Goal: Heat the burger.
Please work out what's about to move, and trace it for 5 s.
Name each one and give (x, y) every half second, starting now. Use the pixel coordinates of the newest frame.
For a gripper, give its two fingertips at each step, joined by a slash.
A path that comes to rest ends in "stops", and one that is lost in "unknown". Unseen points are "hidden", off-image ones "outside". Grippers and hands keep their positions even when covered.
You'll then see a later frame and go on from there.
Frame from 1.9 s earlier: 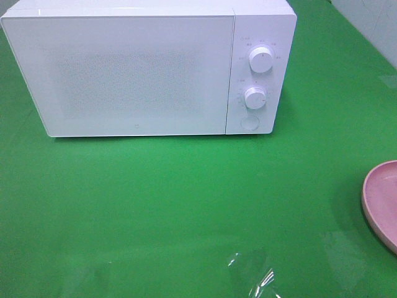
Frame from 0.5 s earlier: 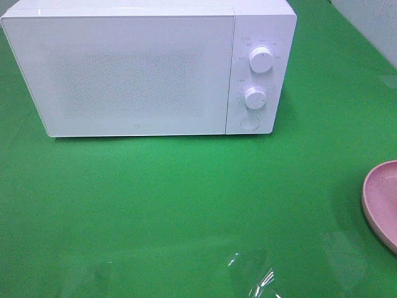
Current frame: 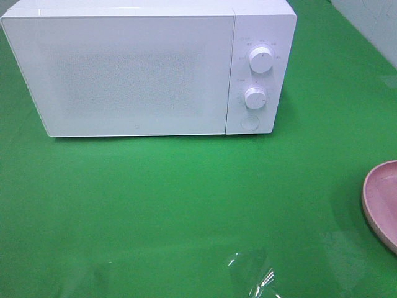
black robot gripper: outside outside (376, 87)/(381, 82) (354, 98)/(359, 94) (326, 111)/(331, 108) (288, 135)/(293, 132) (246, 135)/(251, 133) (257, 144)/(260, 148) (266, 140)/(266, 145) (266, 140)/(266, 145) (258, 137)/(258, 142)

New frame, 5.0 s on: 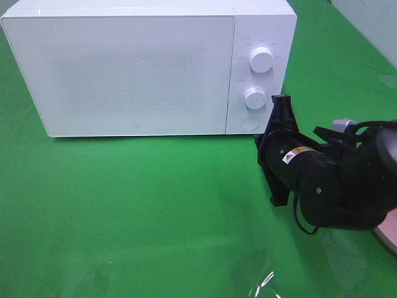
white microwave door: (127, 74) (127, 74) (127, 74) (127, 74) (122, 79) (100, 104) (79, 129) (71, 136) stops
black robot gripper: (258, 137)/(258, 142) (254, 128)/(254, 133) (250, 121)/(250, 125) (246, 120)/(246, 124) (246, 120)/(246, 124) (246, 120)/(246, 124) (246, 120)/(246, 124) (250, 124)/(250, 128) (255, 126)/(255, 130) (246, 131)/(247, 136) (233, 142)/(233, 147)

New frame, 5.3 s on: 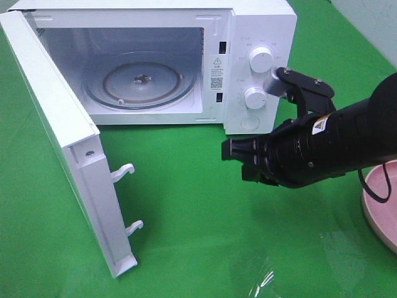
black robot gripper: (225, 148)/(225, 154) (258, 187)/(261, 195) (291, 217)/(297, 225) (317, 210)/(329, 212) (343, 203)/(361, 199) (354, 208)/(377, 200) (354, 222)/(382, 211) (360, 229)/(385, 218) (371, 229)/(385, 221) (377, 236)/(386, 228) (381, 239)/(388, 230)

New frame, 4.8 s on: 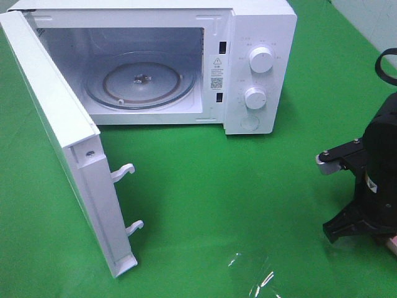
pink plate: (396, 212) hidden hidden hidden (373, 186) (353, 180) (328, 172) (303, 172) (278, 159) (256, 141) (243, 141)
burger: hidden hidden hidden hidden (370, 158) (344, 151) (313, 143) (284, 145) (255, 132) (234, 117) (220, 120)
black robot gripper: (378, 241)/(386, 232) (386, 236)/(392, 228) (393, 235)/(396, 227) (378, 234)/(381, 224) (363, 232)/(364, 222) (350, 229)/(350, 217) (337, 224)/(337, 212) (322, 223)/(322, 211) (302, 204)/(302, 192) (288, 177)/(287, 167) (283, 169)/(283, 161)

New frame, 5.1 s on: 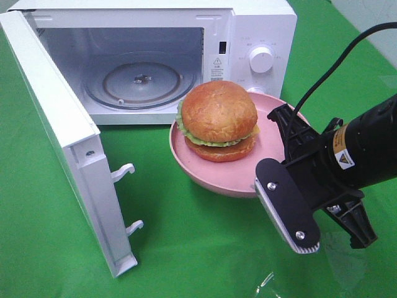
pink plate: (241, 142) (230, 143) (220, 130) (205, 123) (186, 117) (171, 115) (155, 109) (142, 97) (142, 89) (146, 86) (149, 80)
burger: (218, 121) (209, 124) (201, 111) (187, 104) (168, 99) (154, 99) (138, 92) (128, 79) (128, 72) (133, 67) (136, 62)
black robot gripper: (283, 169)/(282, 160) (276, 169)/(275, 160) (264, 153)/(263, 145) (244, 144)/(243, 136) (222, 135)/(221, 127) (203, 133)/(203, 125) (184, 124)/(183, 117) (167, 112)/(167, 104) (161, 104)/(160, 97) (159, 100)/(158, 93) (158, 94)/(157, 88)

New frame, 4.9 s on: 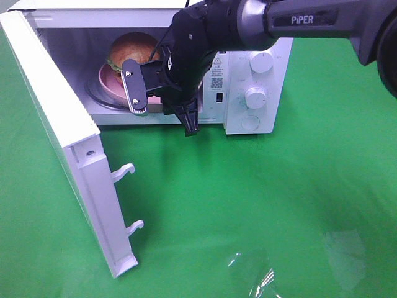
black robot gripper: (158, 94)/(157, 88) (158, 94)/(157, 88) (157, 96)/(156, 89) (154, 97)/(150, 82) (155, 100)/(145, 72) (168, 111)/(156, 78) (182, 122)/(169, 86) (206, 136)/(202, 97) (232, 151)/(241, 109) (262, 166)/(284, 121) (307, 182)/(349, 137)

